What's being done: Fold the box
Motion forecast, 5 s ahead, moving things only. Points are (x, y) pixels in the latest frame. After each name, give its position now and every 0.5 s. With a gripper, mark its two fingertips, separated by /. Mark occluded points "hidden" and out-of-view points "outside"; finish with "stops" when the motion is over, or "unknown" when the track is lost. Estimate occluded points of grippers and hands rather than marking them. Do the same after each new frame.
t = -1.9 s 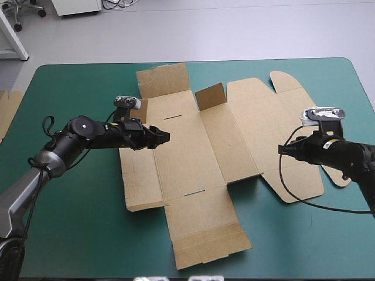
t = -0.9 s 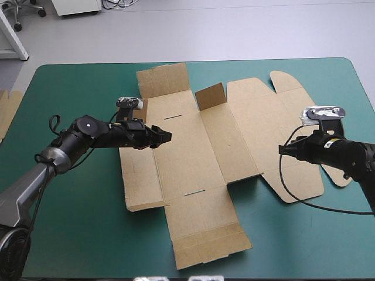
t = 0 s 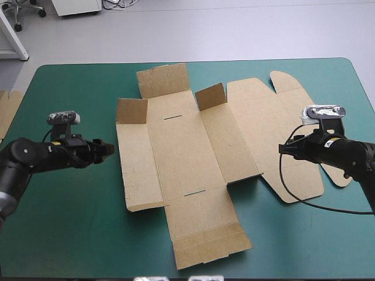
brown cardboard box: (221, 155) (221, 155) (221, 155) (222, 154) (225, 154) (232, 158) (230, 162) (216, 170) (194, 177) (177, 177) (185, 180)
left gripper: (114, 148)/(112, 152) (125, 178)/(122, 183) (140, 182)/(136, 188) (147, 176)/(143, 185) (149, 175)/(146, 179) (150, 169)/(148, 171) (137, 156)/(135, 158) (128, 143)/(126, 144) (121, 133)/(119, 133) (126, 121)/(124, 118) (146, 127)/(145, 122)
right gripper: (287, 148)/(290, 151) (285, 151)/(289, 154) (285, 152)/(288, 155) (285, 152)/(288, 155) (285, 152)/(288, 156) (285, 152)/(288, 156) (288, 147)/(291, 151) (289, 144)/(293, 148) (289, 145)/(293, 148) (289, 145)/(292, 149) (297, 137)/(300, 141)

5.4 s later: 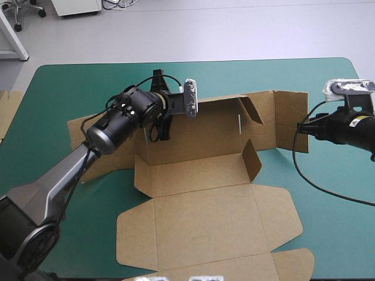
brown cardboard box: (199, 185) (199, 188) (199, 191) (200, 193) (203, 194) stops
left gripper: (165, 139)/(164, 133) (167, 139)/(165, 132) (168, 138)/(167, 130) (170, 137)/(169, 128) (175, 136)/(175, 127) (179, 136)/(180, 127) stops
right gripper: (306, 128)/(310, 131) (298, 109)/(302, 113) (290, 91)/(293, 94) (281, 79)/(284, 82) (276, 93)/(279, 96) (274, 109)/(277, 112) (272, 128)/(275, 131) (269, 143)/(271, 146) (264, 147)/(267, 150) (262, 149)/(264, 152) (258, 152)/(260, 155)

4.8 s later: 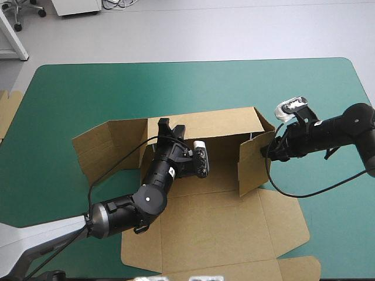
brown cardboard box: (203, 196) (203, 195) (203, 194) (204, 192) (205, 191) (205, 189) (207, 187) (209, 184) (208, 182) stops
right gripper: (261, 150)/(263, 153) (255, 154)/(257, 157) (253, 155)/(255, 158) (251, 152)/(253, 155) (248, 149)/(251, 152) (246, 146)/(248, 149) (244, 145)/(247, 148) (244, 136)/(246, 139) (242, 133)/(244, 136) (244, 131)/(249, 135) (241, 130)/(253, 131)

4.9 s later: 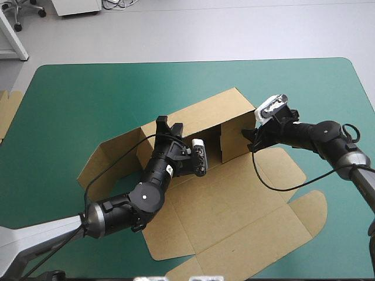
right gripper: (241, 131)/(253, 132) (240, 127)/(254, 129) (239, 122)/(254, 125) (238, 118)/(255, 122) (237, 118)/(253, 121) (238, 131)/(254, 131) (240, 135)/(256, 135) (241, 130)/(258, 132) (242, 125)/(258, 129) (243, 123)/(256, 126) (245, 122)/(254, 124)

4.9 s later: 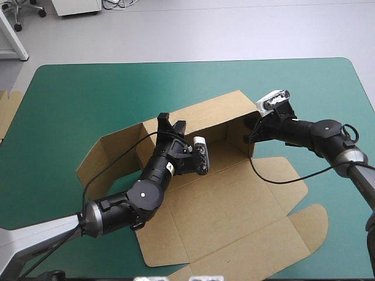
brown cardboard box: (206, 184) (206, 186) (205, 187) (203, 188) (203, 188) (203, 189) (203, 190) (207, 189) (211, 189) (218, 184) (218, 179)
left gripper: (182, 130)/(182, 121) (184, 130)/(185, 122) (190, 133)/(189, 118) (197, 135)/(194, 113) (219, 142)/(212, 120) (163, 98)/(137, 79) (65, 75)/(31, 70) (56, 100)/(29, 98) (57, 131)/(38, 130) stops
right gripper: (244, 121)/(254, 124) (248, 123)/(255, 126) (247, 125)/(254, 127) (246, 126)/(253, 129) (246, 126)/(253, 129) (246, 126)/(254, 129) (248, 128)/(255, 130) (251, 126)/(258, 128) (255, 124)/(261, 126) (253, 113)/(258, 115) (249, 109)/(257, 110)

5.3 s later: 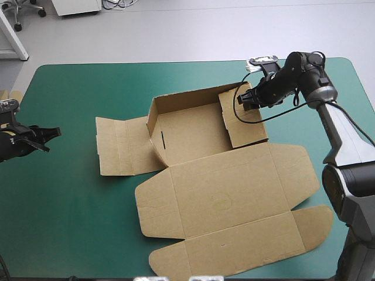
brown cardboard box: (218, 177) (215, 173) (215, 172) (215, 172) (215, 172) (224, 171) (223, 148) (225, 135) (225, 130) (231, 128) (235, 126)
left gripper: (60, 132)/(41, 131) (60, 132)/(41, 131) (61, 132)/(42, 131) (61, 132)/(42, 132) (62, 132)/(43, 132) (62, 132)/(44, 132) (64, 131)/(48, 132) (86, 126)/(81, 130) (107, 119)/(106, 124) (124, 115)/(123, 119) (134, 101)/(134, 104)
right gripper: (245, 107)/(258, 107) (248, 97)/(262, 98) (249, 105)/(264, 108) (246, 111)/(261, 113) (244, 121)/(258, 121) (251, 115)/(257, 115) (262, 93)/(267, 94) (278, 76)/(284, 78) (283, 70)/(289, 72) (285, 71)/(292, 72) (288, 70)/(294, 72)

